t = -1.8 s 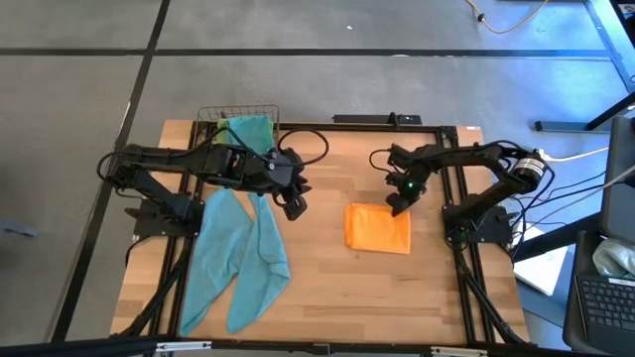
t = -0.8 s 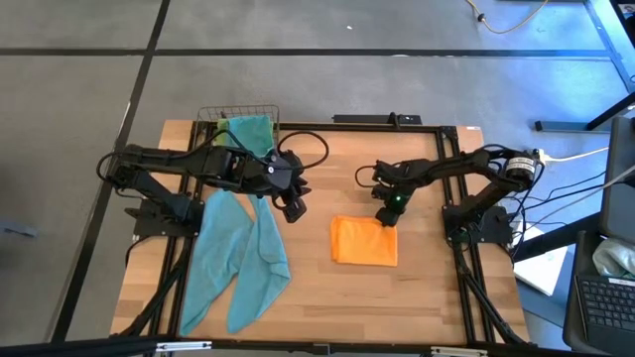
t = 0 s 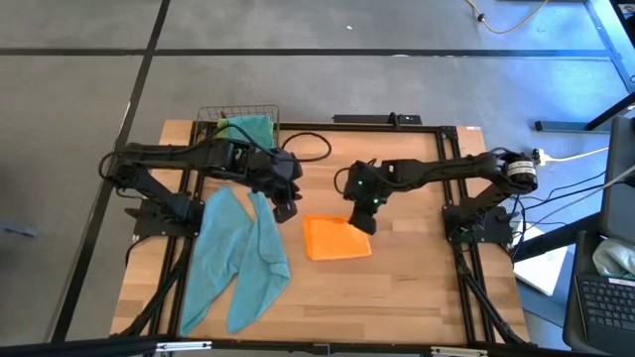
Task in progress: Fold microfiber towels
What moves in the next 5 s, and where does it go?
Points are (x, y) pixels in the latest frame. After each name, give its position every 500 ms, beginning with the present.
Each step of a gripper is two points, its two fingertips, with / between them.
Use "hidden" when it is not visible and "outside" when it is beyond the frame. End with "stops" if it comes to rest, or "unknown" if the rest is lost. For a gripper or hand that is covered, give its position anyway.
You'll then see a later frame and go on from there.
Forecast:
orange microfiber towel: (336, 237) (336, 232) (335, 229) (334, 227) (332, 221) (336, 219) (298, 191) (260, 163) (238, 145) (241, 141) (244, 137)
robot's left gripper: (299, 192)/(301, 198) (312, 197)/(314, 209) (320, 196)/(317, 209) (325, 194)/(319, 207) (330, 205)/(324, 217) (331, 213)/(330, 213) (287, 197)/(287, 197) (249, 155)/(249, 155) (243, 129)/(243, 129) (244, 127)/(244, 127) (247, 138)/(247, 138)
robot's right gripper: (350, 223)/(350, 223) (346, 224)/(346, 224) (341, 216)/(341, 216) (339, 216)/(339, 216) (337, 211)/(337, 210) (336, 205)/(336, 203) (337, 196)/(337, 194) stops

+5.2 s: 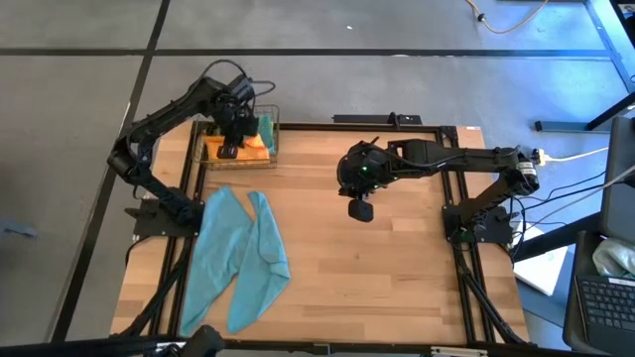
teal microfiber towel: (260, 269) (260, 269) (260, 269) (260, 269) (260, 269) (260, 269) (260, 269) (260, 269) (260, 269) (261, 268) (277, 256)
robot's left gripper: (244, 148)/(244, 148) (250, 145)/(250, 145) (249, 137)/(248, 144) (242, 125)/(243, 134) (241, 109)/(244, 118) (254, 125)/(259, 133) (259, 172)/(264, 181) (263, 189)/(268, 197) (274, 187)/(279, 196) (275, 193)/(279, 203) (276, 194)/(280, 203)
robot's right gripper: (340, 195)/(340, 193) (341, 201)/(341, 198) (342, 205)/(342, 203) (346, 214)/(346, 212) (350, 212)/(351, 210) (334, 212)/(334, 210) (304, 224)/(304, 221) (285, 267)/(284, 253) (273, 261)/(273, 248) (268, 265)/(268, 252) (296, 258)/(297, 246)

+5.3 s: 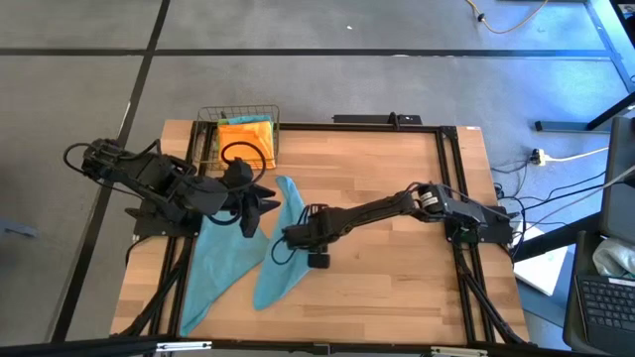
teal microfiber towel: (288, 248) (288, 248) (288, 248) (288, 248) (288, 248) (291, 248) (306, 247) (320, 246) stops
robot's right gripper: (315, 242)/(315, 232) (343, 218)/(344, 216) (336, 212)/(338, 206) (299, 242)/(299, 233) (296, 239)/(297, 230) (298, 239)/(302, 231) (334, 222)/(336, 213) (349, 216)/(352, 208) (333, 235)/(334, 223) (329, 235)/(333, 222) (345, 230)/(346, 225)

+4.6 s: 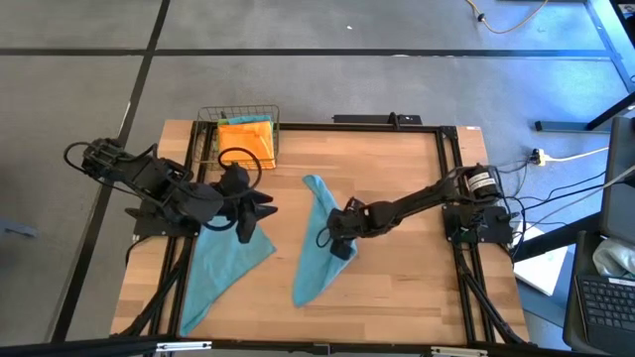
teal microfiber towel: (322, 246) (325, 245) (329, 244) (343, 208) (335, 203) (328, 199) (325, 193) (330, 182) (326, 184) stops
robot's left gripper: (273, 200)/(277, 209) (263, 184)/(268, 193) (262, 167)/(268, 174) (272, 161)/(277, 168) (277, 160)/(279, 171) (274, 154)/(277, 165) (309, 159)/(313, 170) (322, 153)/(330, 166) (326, 133)/(337, 147) (324, 136)/(334, 149) (321, 134)/(331, 147)
robot's right gripper: (334, 235)/(338, 224) (353, 225)/(354, 224) (353, 218)/(353, 217) (345, 183)/(345, 182) (344, 146)/(344, 146) (337, 167)/(338, 167) (329, 161)/(329, 160) (333, 144)/(333, 143) (334, 147)/(334, 146) (333, 152)/(333, 151) (342, 160)/(342, 159)

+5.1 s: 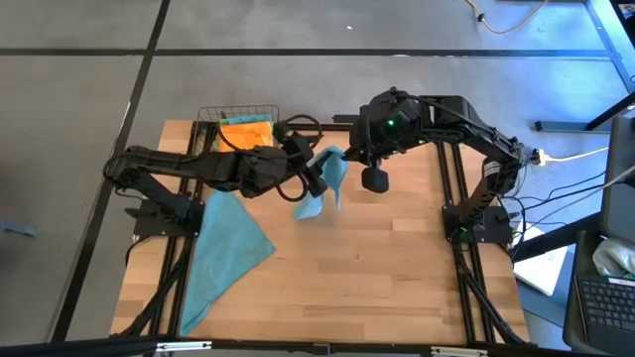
teal microfiber towel: (322, 182) (329, 195) (333, 205) (334, 210) (344, 209) (335, 210) (342, 215) (349, 219) (344, 217) (348, 222) (350, 222)
robot's left gripper: (324, 137)/(333, 151) (328, 140)/(337, 154) (327, 141)/(337, 155) (337, 165)/(343, 179) (335, 183)/(339, 197) (332, 162)/(339, 176) (334, 152)/(342, 164) (340, 163)/(347, 177) (353, 183)/(360, 196) (348, 182)/(355, 198) (343, 182)/(348, 197)
robot's right gripper: (342, 160)/(342, 159) (341, 169)/(341, 168) (343, 178)/(343, 177) (350, 183)/(350, 182) (355, 181)/(355, 180) (345, 174)/(345, 173) (352, 181)/(351, 180) (356, 184)/(355, 183) (357, 186)/(356, 185) (366, 194)/(366, 193) (362, 194)/(362, 193)

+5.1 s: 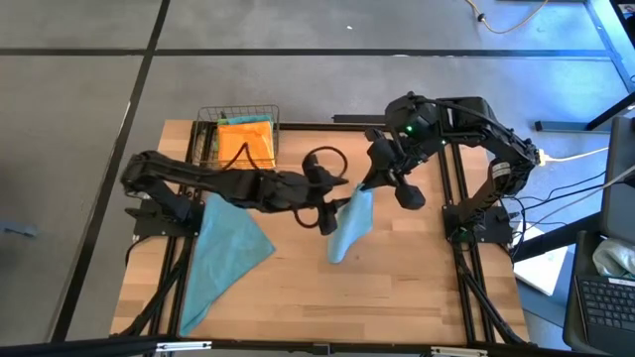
teal microfiber towel: (350, 222) (344, 217) (338, 223) (338, 223) (338, 222) (337, 226) (334, 213) (333, 216) (331, 220) (330, 223) (331, 229)
robot's left gripper: (348, 184)/(353, 199) (340, 182)/(345, 198) (340, 186)/(344, 201) (334, 189)/(339, 204) (322, 184)/(327, 198) (332, 183)/(338, 197) (335, 170)/(342, 185) (335, 175)/(342, 189) (332, 167)/(340, 181) stops
robot's right gripper: (361, 191)/(361, 190) (359, 180)/(358, 179) (349, 188)/(349, 187) (345, 191)/(345, 190) (344, 195)/(344, 194) (341, 195)/(341, 194) (342, 198)/(341, 197) (344, 199)/(344, 198) (341, 204)/(341, 204) (340, 210)/(340, 209) (342, 214)/(342, 213)

